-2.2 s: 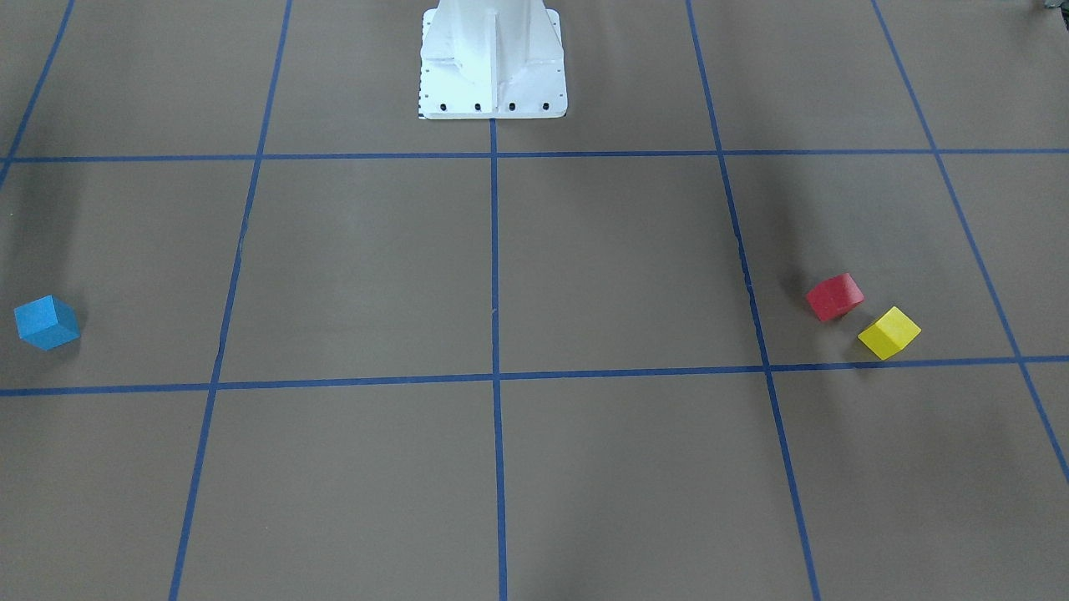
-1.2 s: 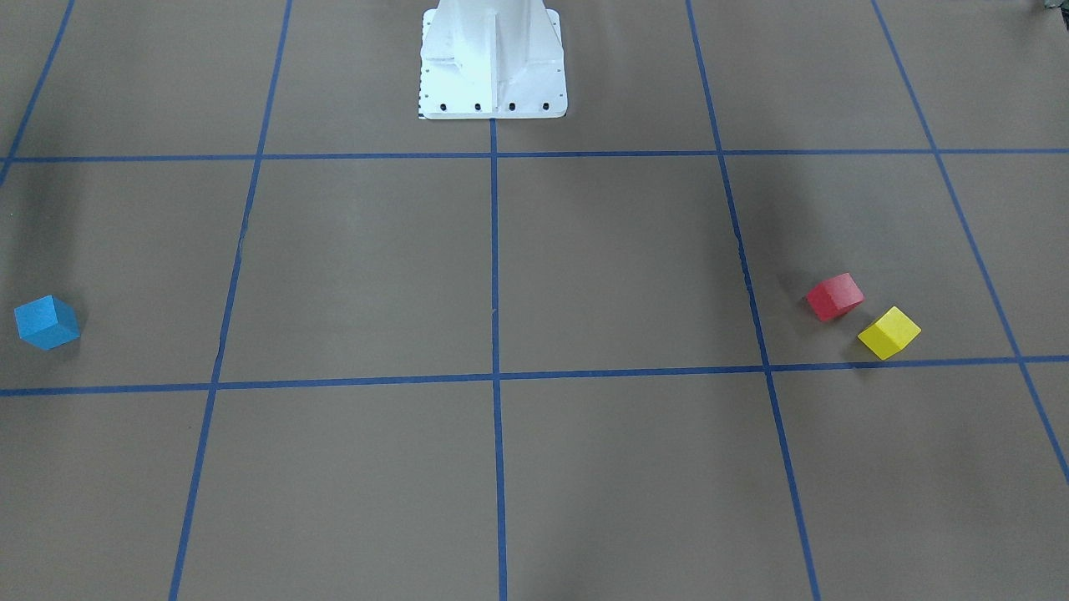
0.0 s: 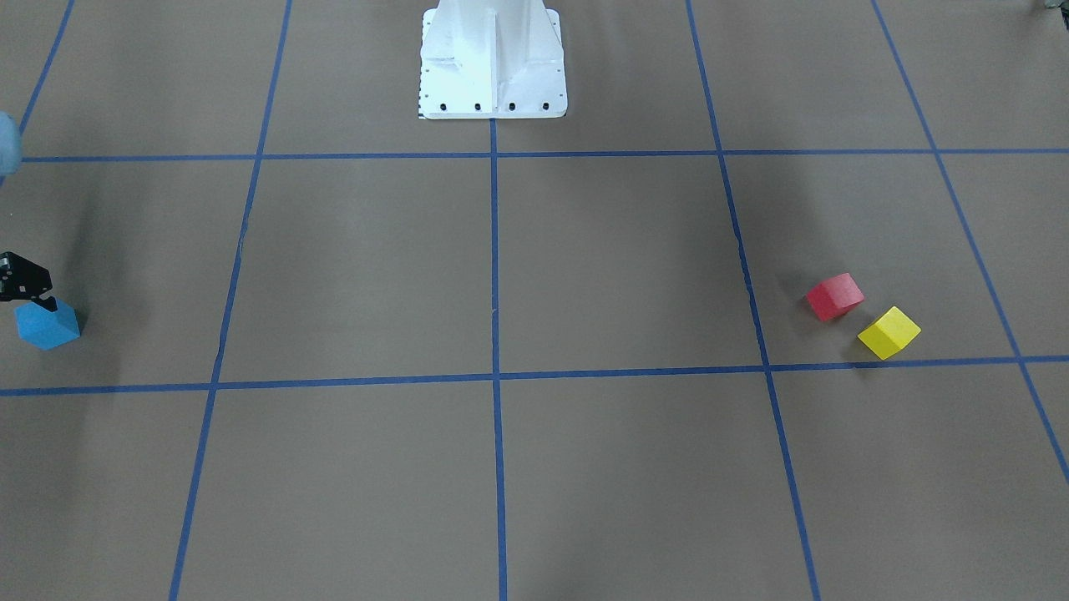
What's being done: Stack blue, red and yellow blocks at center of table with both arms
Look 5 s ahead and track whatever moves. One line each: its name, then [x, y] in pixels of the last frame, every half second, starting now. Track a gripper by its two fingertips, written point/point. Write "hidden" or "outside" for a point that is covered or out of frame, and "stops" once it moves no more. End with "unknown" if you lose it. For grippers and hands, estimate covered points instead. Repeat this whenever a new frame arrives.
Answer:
blue block: [47, 322] [47, 322] [53, 333] [60, 344] [67, 355] [247, 363] [355, 342] [452, 317] [485, 311] [496, 311] [498, 311]
robot's right gripper: [46, 310]/outside [65, 311]/[0, 339] [65, 312]/[12, 335] [67, 313]/[33, 328] [85, 343]/[48, 361] [254, 354]/[213, 366] [449, 331]/[413, 337] [488, 315]/[455, 321] [512, 308]/[479, 313] stops

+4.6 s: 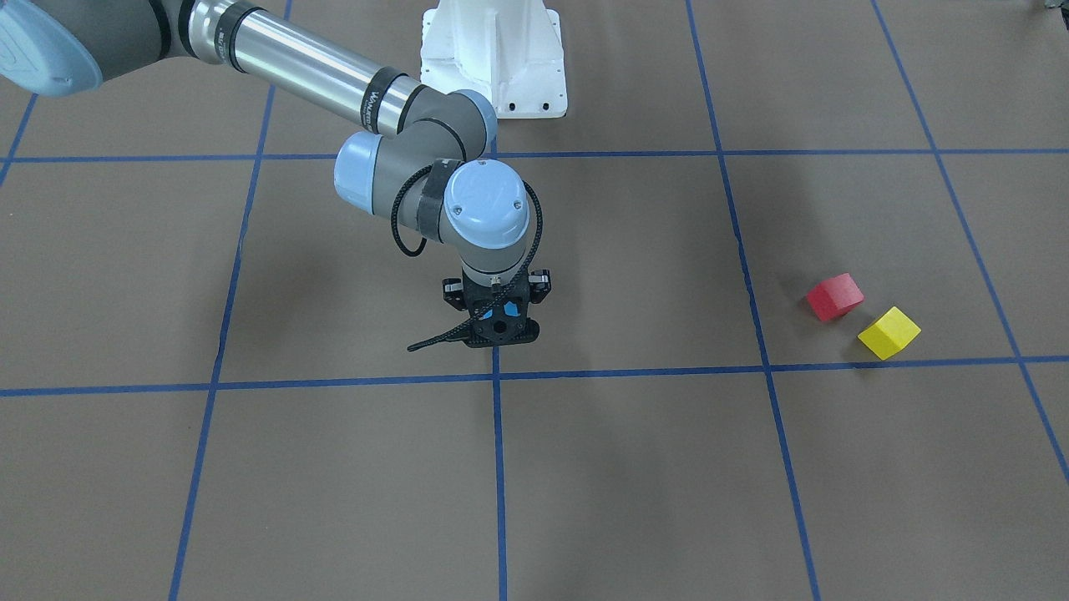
red block: [833, 297] [833, 297] [833, 297] [833, 297] [833, 297] [833, 297] [833, 297] [833, 297] [806, 294] [746, 286] [687, 279]
robot's left gripper: outside outside outside outside/[1021, 266] [953, 282]/[895, 294] [900, 280]/[848, 295] [877, 281]/[826, 295] [863, 286]/[813, 300] [850, 292]/[813, 302] [826, 282]/[796, 288] [722, 279]/[687, 285]
robot's right gripper: [514, 306]/[481, 310] [515, 305]/[475, 309] [522, 308]/[462, 314] [441, 335]/[374, 340] [299, 366]/[227, 380] [194, 381]/[117, 400] [178, 382]/[102, 401] [178, 383]/[102, 401] [177, 383]/[100, 402] [164, 387]/[86, 405] [124, 390]/[45, 405]

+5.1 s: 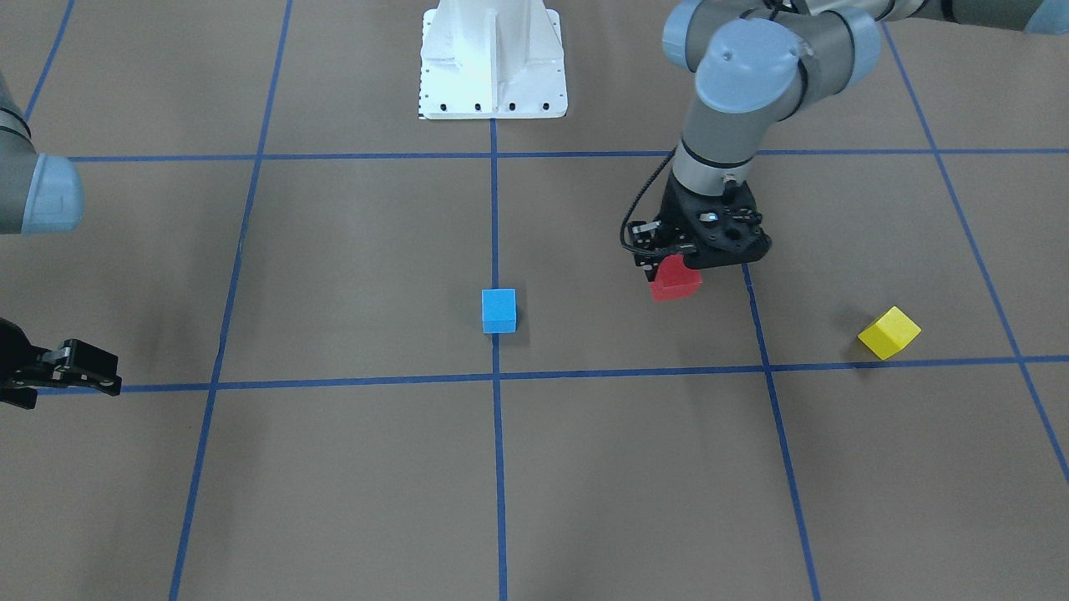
red block: [673, 277] [616, 279] [559, 282] [504, 284] [502, 295] stops
robot's left gripper: [691, 274]/[655, 280] [582, 280]/[545, 283] [542, 279]/[505, 280] [521, 284]/[485, 285] [517, 300]/[482, 300] [518, 301]/[482, 301] [527, 292]/[466, 291] [553, 283]/[487, 280] [756, 294]/[687, 292] [909, 287]/[847, 302] [931, 317]/[884, 343]
robot's right gripper: [113, 390]/[34, 404] [80, 390]/[1, 402] stops

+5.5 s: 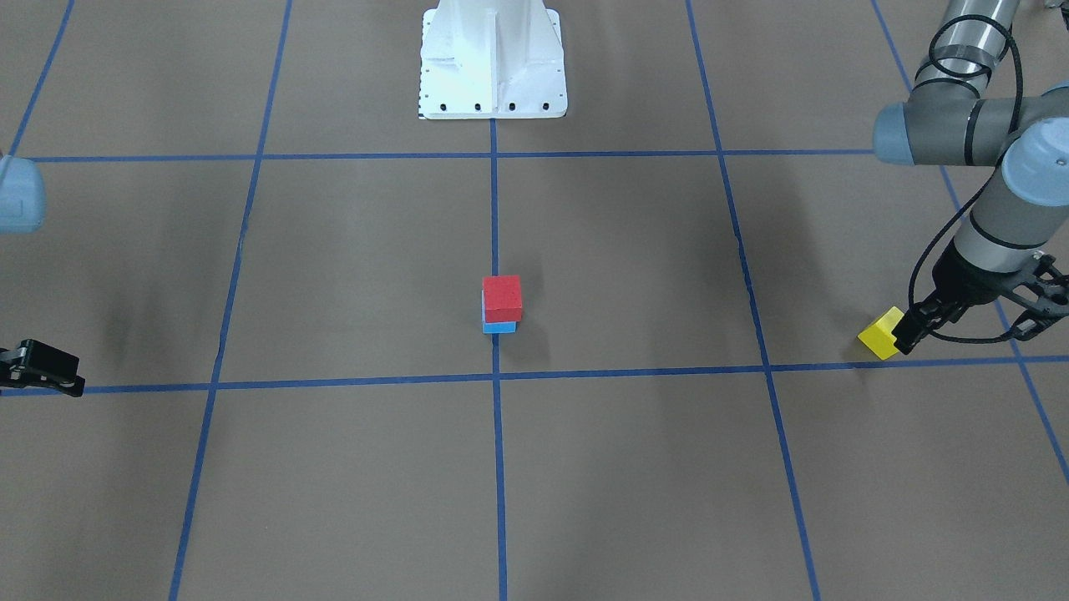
yellow block: [889, 332] [889, 332] [889, 332] [889, 333] [890, 334] [846, 320] [781, 301] [680, 289] [570, 280] [503, 274] [502, 276]
robot's left gripper: [947, 321]/[902, 350] [934, 320]/[889, 347] [922, 318]/[876, 345] [921, 319]/[877, 345] [908, 329]/[877, 346] [892, 325]/[865, 337] [823, 304]/[788, 312] [652, 273]/[612, 276] [533, 279]/[493, 281] [519, 281]/[481, 282] [520, 282]/[483, 283]

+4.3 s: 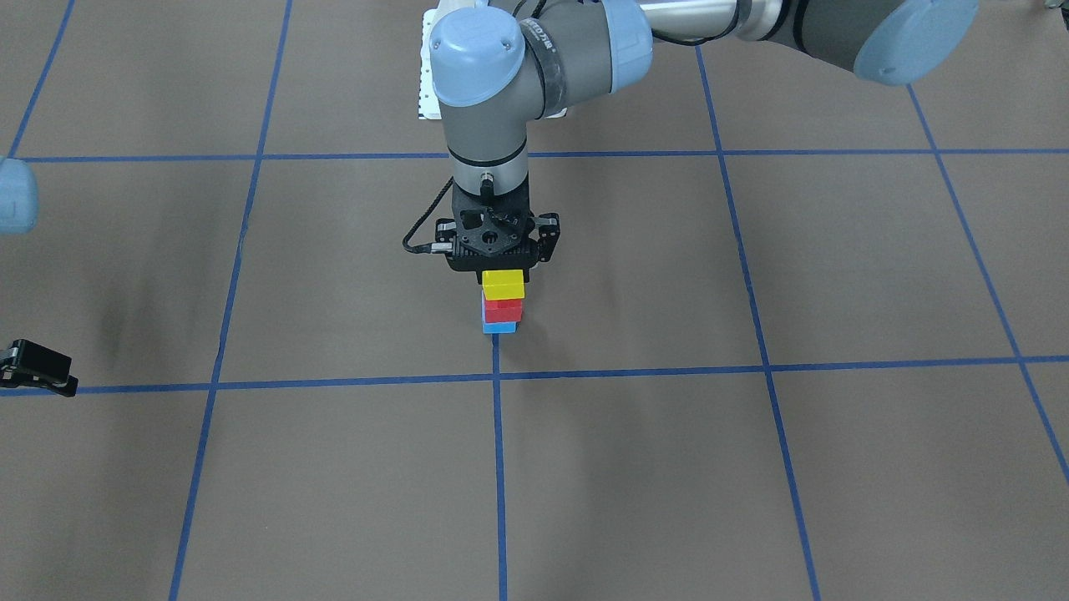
robot's left gripper: [523, 280]/[484, 282] [520, 282]/[482, 283] [518, 283]/[481, 285] [524, 282]/[474, 285] [529, 277]/[464, 280] [630, 255]/[557, 254] [905, 254]/[829, 255] outside/[1052, 231] outside outside outside
robot's right gripper: [67, 392]/outside [68, 392]/outside [68, 392]/outside [66, 392]/outside [61, 394]/outside [46, 397]/outside outside outside outside outside outside

